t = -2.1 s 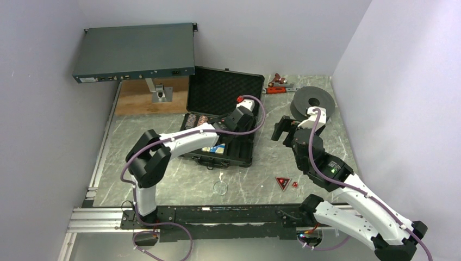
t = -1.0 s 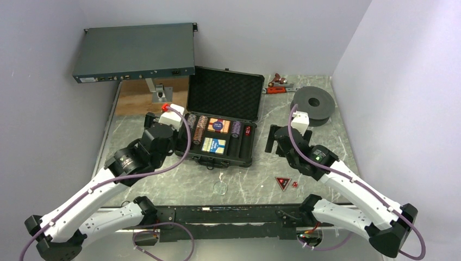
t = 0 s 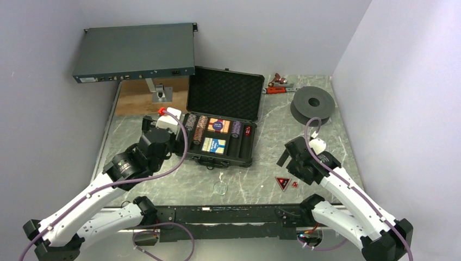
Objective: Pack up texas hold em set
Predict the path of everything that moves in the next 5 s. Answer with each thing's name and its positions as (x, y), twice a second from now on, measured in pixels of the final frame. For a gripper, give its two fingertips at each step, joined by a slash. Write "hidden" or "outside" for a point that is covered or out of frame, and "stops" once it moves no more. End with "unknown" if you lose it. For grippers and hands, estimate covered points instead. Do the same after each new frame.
red die: (295, 185) (295, 185) (295, 185) (295, 185) (295, 185) (295, 185) (295, 185) (295, 185) (294, 182) (296, 182) (299, 164)
robot's right gripper: (282, 163)/(302, 175) (289, 169)/(304, 183) (292, 173)/(303, 185) (291, 178)/(298, 187) (291, 179)/(298, 187) (293, 180)/(299, 187) (293, 181)/(298, 187) (293, 180)/(299, 187) (294, 180)/(298, 184) (296, 181)/(298, 183) (300, 162)/(303, 164)

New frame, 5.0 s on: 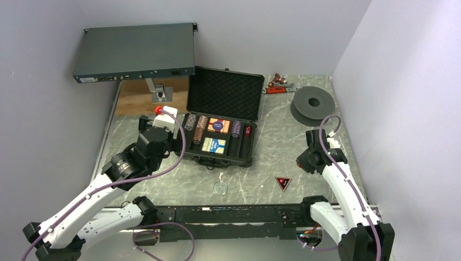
red die: (300, 165) (291, 146) (272, 133) (254, 133) (248, 140) (246, 144) (243, 154) stops
robot's left gripper: (153, 127)/(178, 133) (154, 127)/(178, 133) (154, 127)/(179, 133) (155, 127)/(179, 134) (155, 127)/(179, 134) (154, 127)/(179, 134) (154, 127)/(179, 134) (154, 127)/(178, 134) (156, 127)/(180, 135) (159, 128)/(182, 136) (173, 132)/(193, 144)
robot's right gripper: (300, 163)/(302, 165) (294, 142)/(296, 144) (266, 132)/(268, 133) (253, 132)/(255, 133) (247, 139)/(250, 140) (246, 138)/(249, 139) (241, 133)/(252, 135) (241, 125)/(259, 127) (245, 129)/(263, 131) (254, 136)/(274, 139) (269, 151)/(290, 156)

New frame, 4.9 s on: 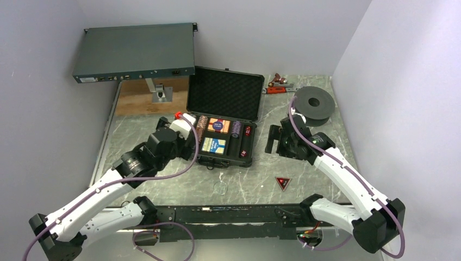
red and black triangular token: (282, 183) (282, 183) (282, 183) (282, 183) (282, 183) (282, 183) (282, 183) (283, 183) (282, 182) (281, 180) (278, 171)
robot's right gripper: (266, 149)/(288, 154) (276, 161)/(298, 168) (276, 170)/(297, 179) (274, 174)/(294, 184) (273, 172)/(292, 182) (274, 174)/(293, 184) (275, 175)/(292, 184) (276, 175)/(291, 183) (277, 175)/(290, 182) (275, 174)/(287, 181) (273, 162)/(285, 167)

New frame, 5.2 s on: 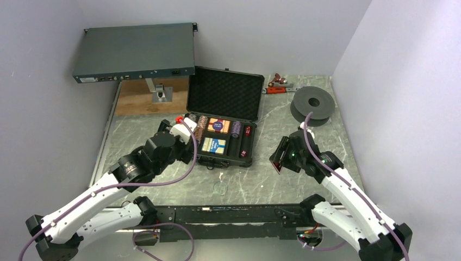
red and black triangular token: (277, 166) (268, 152) (258, 139) (243, 134) (225, 135) (217, 139) (214, 142) stops
robot's left gripper: (174, 132)/(193, 145) (174, 132)/(193, 145) (171, 132)/(191, 143) (152, 129)/(176, 136) (140, 128)/(166, 132) stops
robot's right gripper: (272, 158)/(284, 163) (266, 143)/(278, 147) (253, 132)/(265, 135) (239, 127)/(251, 129) (218, 130)/(231, 131) (208, 138)/(221, 139) (208, 139)/(221, 140) (209, 140)/(222, 142) (208, 141)/(220, 142) (201, 138)/(222, 142) (204, 128)/(225, 130)

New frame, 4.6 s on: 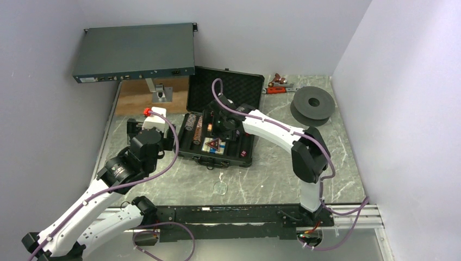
robot's left gripper: (140, 128)/(166, 131) (140, 128)/(166, 131) (144, 127)/(169, 131) (167, 133)/(190, 142) (191, 161)/(209, 172) (204, 174)/(221, 184) (211, 181)/(226, 190) (211, 185)/(226, 192) stops
robot's right gripper: (201, 137)/(222, 140) (208, 127)/(228, 128) (224, 129)/(245, 129) (233, 136)/(254, 134) (243, 134)/(265, 133) (257, 131)/(278, 133) stops

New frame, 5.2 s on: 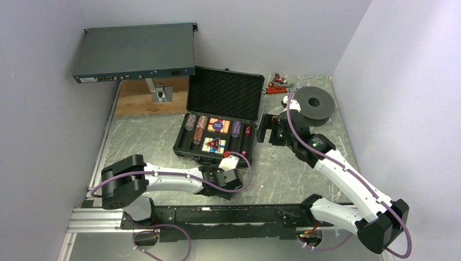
robot's left gripper: (214, 186)/(228, 192) (214, 186)/(229, 192) (214, 186)/(230, 192) (214, 187)/(229, 191) (216, 187)/(228, 191) (215, 187)/(227, 192) (216, 181)/(228, 187) (220, 174)/(231, 181) (227, 172)/(237, 180) stops
robot's right gripper: (257, 133)/(278, 135) (256, 134)/(277, 135) (256, 134)/(277, 135) (257, 135)/(278, 136) (257, 135)/(278, 136) (256, 140)/(276, 141) (244, 157)/(260, 157) (232, 169)/(243, 169) (231, 172)/(240, 172) (232, 173)/(234, 173) (233, 172)/(234, 172)

